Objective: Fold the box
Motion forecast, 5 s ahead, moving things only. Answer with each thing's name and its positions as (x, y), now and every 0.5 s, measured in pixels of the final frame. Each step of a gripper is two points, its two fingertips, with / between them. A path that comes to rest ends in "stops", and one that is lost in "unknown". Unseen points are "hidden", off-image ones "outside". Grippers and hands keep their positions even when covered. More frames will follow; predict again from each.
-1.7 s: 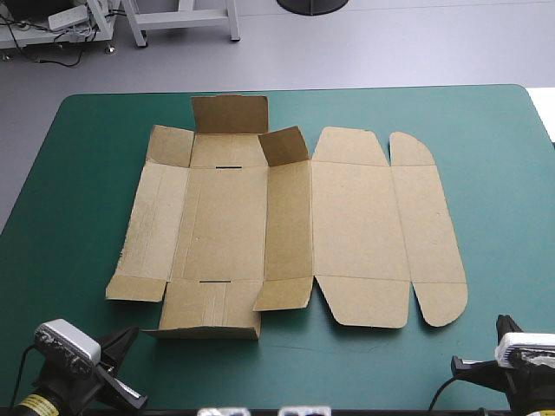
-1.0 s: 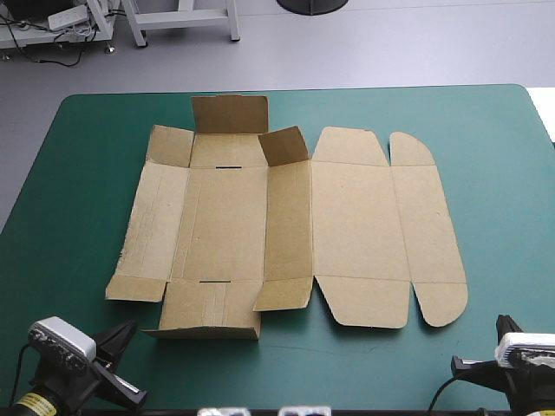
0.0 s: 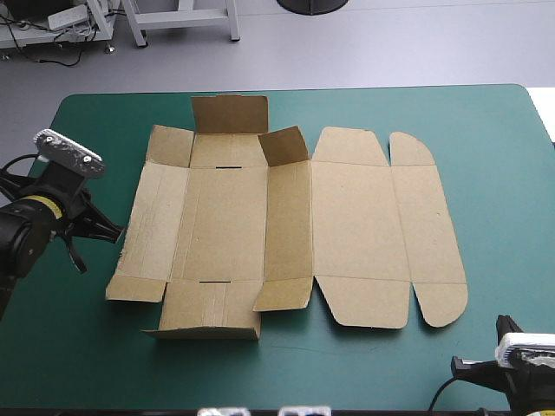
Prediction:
brown cardboard box: (288, 224) (288, 224) (288, 224) (288, 224) (288, 224) (288, 224) (290, 224) (295, 224) (297, 223) (303, 223) (317, 234)
left gripper: (120, 226)/(121, 230) (103, 227)/(103, 232) (92, 229)/(91, 234) (109, 236)/(106, 243) (125, 242)/(116, 249) (135, 239)/(127, 246) (142, 240)/(138, 245) (158, 244)/(154, 249) (164, 235)/(160, 239) (174, 247)/(171, 252) (197, 221)/(195, 225)

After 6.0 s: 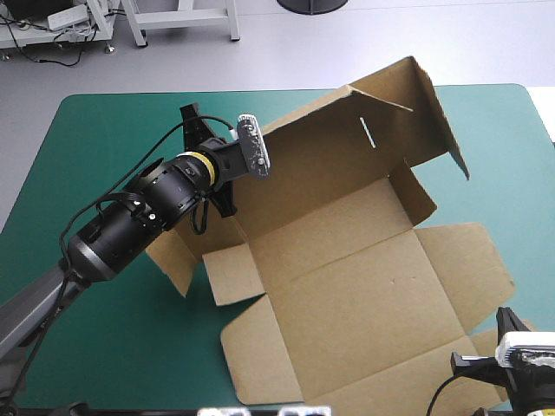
brown cardboard box: (347, 260) (298, 266) (296, 272) (295, 274) (293, 274) (291, 273) (289, 274) (280, 279) (275, 283) (278, 281) (284, 278)
left gripper: (245, 153)/(248, 156) (252, 160)/(254, 164) (256, 176)/(257, 180) (253, 179)/(255, 182) (251, 181)/(252, 184) (248, 180)/(250, 184) (247, 179)/(249, 183) (246, 180)/(248, 183) (247, 180)/(249, 183) (249, 176)/(251, 179) (250, 172)/(252, 174)
right gripper: (500, 308)/(509, 308) (513, 282)/(522, 282) (534, 239)/(544, 238) (489, 172)/(494, 169) (454, 121)/(455, 116) (444, 134)/(445, 129) (408, 158)/(408, 154) (403, 184)/(403, 179) (402, 195)/(402, 191) (404, 191)/(404, 186) (407, 184)/(407, 180)

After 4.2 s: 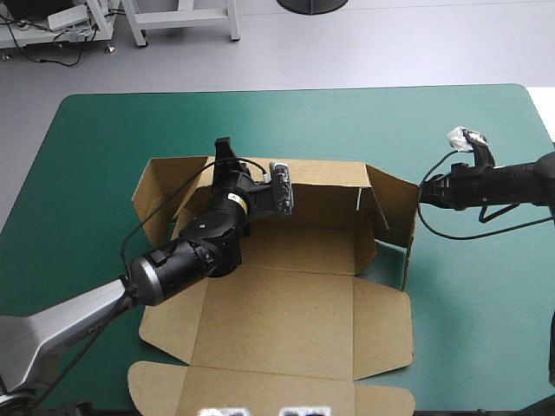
brown cardboard box: (275, 283) (281, 280) (284, 277) (282, 275) (282, 272) (279, 272) (281, 272) (287, 271) (288, 273) (284, 282) (284, 281)
left gripper: (248, 179)/(250, 182) (249, 174)/(251, 177) (249, 171)/(251, 174) (245, 169)/(248, 171) (243, 165)/(245, 168) (241, 163)/(243, 165) (240, 162)/(242, 165) (240, 164)/(243, 167) (243, 167)/(246, 170) (251, 174)/(253, 178) (253, 174)/(255, 177)
right gripper: (402, 195)/(402, 191) (405, 188)/(405, 184) (406, 182)/(406, 178) (403, 172)/(404, 168) (398, 157)/(399, 152) (391, 157)/(392, 153) (378, 165)/(379, 161) (360, 182)/(360, 177) (369, 183)/(369, 178) (380, 185)/(380, 180) (385, 199)/(384, 193)

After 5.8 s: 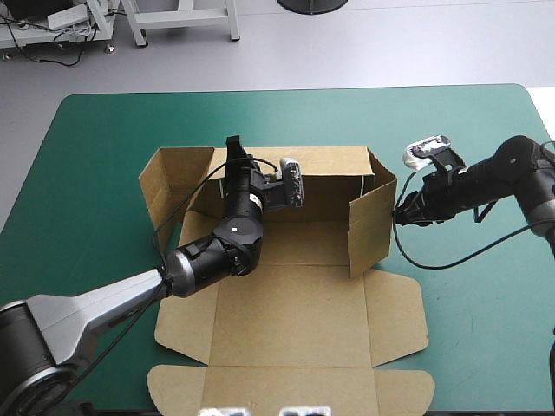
right gripper: (393, 218)/(391, 213) (397, 214)/(395, 209) (401, 210)/(399, 205) (407, 202)/(405, 197) (417, 187)/(416, 182) (404, 191)/(402, 186) (387, 203)/(385, 198) (382, 221)/(380, 214) (377, 225)/(376, 218) (365, 218)/(363, 210) (353, 211)/(350, 201)

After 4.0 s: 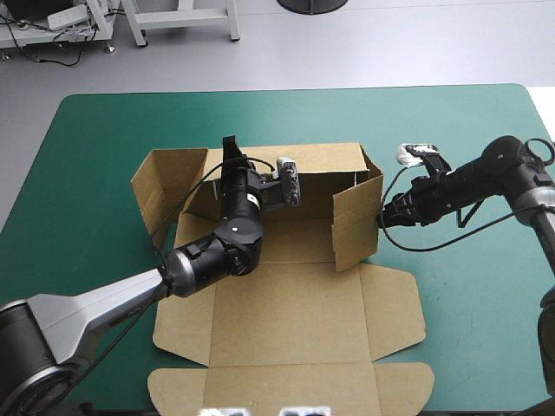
brown cardboard box: (281, 277) (281, 275) (282, 272) (284, 267) (288, 259) (291, 252) (292, 250) (294, 248) (277, 245) (266, 244) (270, 247)
left gripper: (252, 172)/(253, 176) (250, 170)/(251, 174) (248, 168)/(250, 172) (246, 166)/(248, 169) (245, 164)/(247, 167) (244, 161)/(245, 165) (254, 157)/(259, 169) (264, 153)/(273, 173) (299, 162)/(310, 176) (291, 151)/(302, 157) (234, 118)/(242, 123)
right gripper: (378, 225)/(376, 218) (366, 218)/(364, 210) (354, 212)/(351, 202) (346, 198)/(345, 189) (342, 180)/(344, 172) (337, 162)/(343, 155) (338, 159)/(342, 153) (339, 157)/(341, 152) (334, 160)/(337, 155) (334, 165)/(338, 161) (342, 168)/(346, 164)

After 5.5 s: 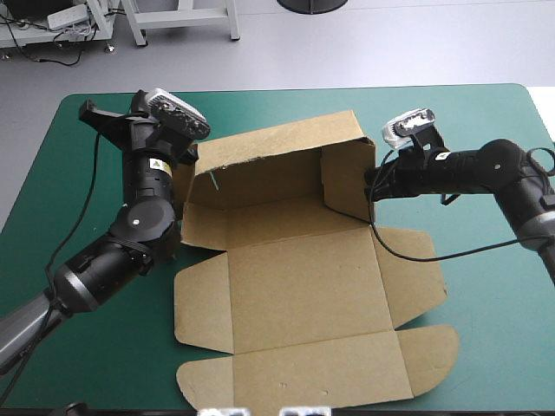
brown cardboard box: (300, 265) (315, 288) (322, 278) (322, 265) (321, 262) (322, 262) (322, 262) (322, 262) (324, 264) (327, 267) (331, 270)
left gripper: (140, 90)/(146, 94) (105, 93)/(110, 95) (112, 96)/(117, 99) (116, 99)/(122, 101) (119, 100)/(124, 102) (124, 113)/(128, 116) (135, 140)/(137, 145) (145, 167)/(146, 173) (146, 173)/(146, 180) (143, 174)/(143, 180) (141, 174)/(141, 181)
right gripper: (364, 178)/(368, 174) (388, 222)/(392, 218) (376, 195)/(380, 192) (365, 172)/(370, 170) (366, 165)/(370, 161) (369, 143)/(371, 138) (375, 136)/(377, 131) (382, 129)/(382, 123) (375, 136)/(378, 130) (366, 146)/(372, 142) (356, 157)/(366, 153)

